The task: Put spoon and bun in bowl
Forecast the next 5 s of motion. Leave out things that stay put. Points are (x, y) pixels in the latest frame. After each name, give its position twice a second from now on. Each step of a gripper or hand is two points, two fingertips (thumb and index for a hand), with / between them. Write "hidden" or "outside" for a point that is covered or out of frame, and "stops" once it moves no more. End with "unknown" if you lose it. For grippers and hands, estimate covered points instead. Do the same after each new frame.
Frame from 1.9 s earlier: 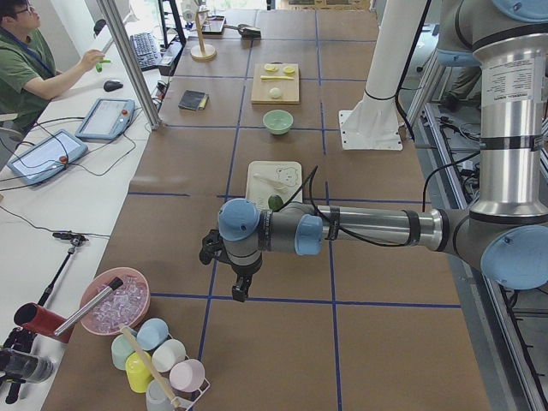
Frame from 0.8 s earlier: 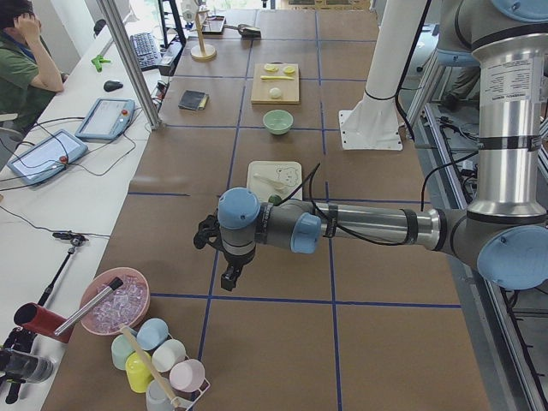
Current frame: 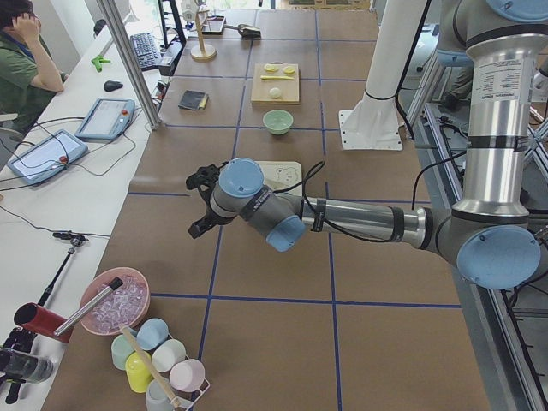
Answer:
white spoon: (271, 182) hidden hidden (271, 182) (271, 182) (271, 182) (271, 182) (271, 182) (271, 182) (267, 166) (260, 138)
robot's left gripper: (199, 233)/(224, 217) (197, 202)/(222, 187) (207, 184)/(227, 171) (231, 185)/(247, 173) (257, 181)/(270, 168) (262, 184)/(274, 171) (262, 185)/(273, 173) (262, 186)/(272, 175) (265, 183)/(269, 179) (263, 175)/(266, 173) (255, 143)/(256, 140)

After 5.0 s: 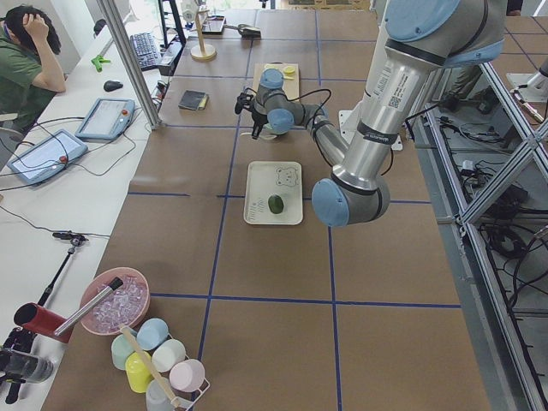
white spoon: (259, 135) (269, 123) (272, 124) hidden hidden hidden hidden (272, 125) stops
person's hand: (26, 26)/(24, 15) (18, 28)/(16, 18) (15, 28)/(11, 22) (18, 27)/(14, 21) (21, 27)/(19, 20) (24, 27)/(23, 19) (23, 28)/(23, 20) (23, 28)/(22, 21) (23, 28)/(22, 21) (23, 31)/(21, 24) (23, 35)/(19, 29)
robot's left gripper: (255, 139)/(256, 136) (266, 120)/(266, 117) (271, 125)/(271, 120) (268, 128)/(269, 115) (241, 138)/(252, 125) (200, 190)/(219, 176) (200, 276)/(215, 250) (226, 296)/(236, 266) stops
robot's right gripper: (266, 13)/(263, 7) (266, 13)/(263, 7) (266, 13)/(263, 7) (265, 12)/(262, 6) (263, 11)/(259, 5) (258, 22)/(253, 16) (254, 40)/(251, 34) (265, 71)/(263, 62) (275, 91)/(272, 81) (276, 98)/(274, 88) (276, 100)/(275, 90)

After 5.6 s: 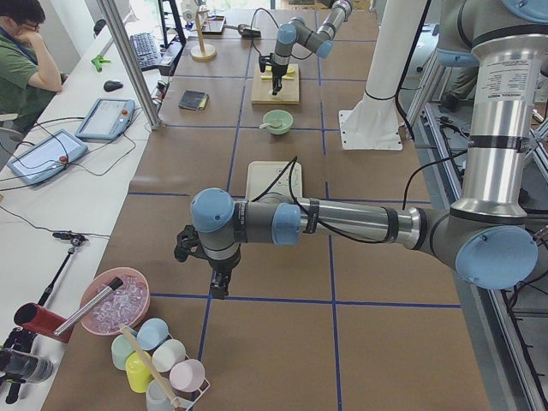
white round bun: (275, 92) (276, 102) (278, 111) (279, 118) stops
robot's right gripper: (275, 98)/(274, 95) (269, 99)/(269, 97) (277, 116)/(277, 115) (279, 122)/(279, 117) (280, 125)/(279, 111) (276, 117)/(276, 104) (253, 75)/(251, 65) (240, 24)/(235, 16) (255, 10)/(253, 2) (267, 9)/(267, 2) (269, 10)/(269, 2)

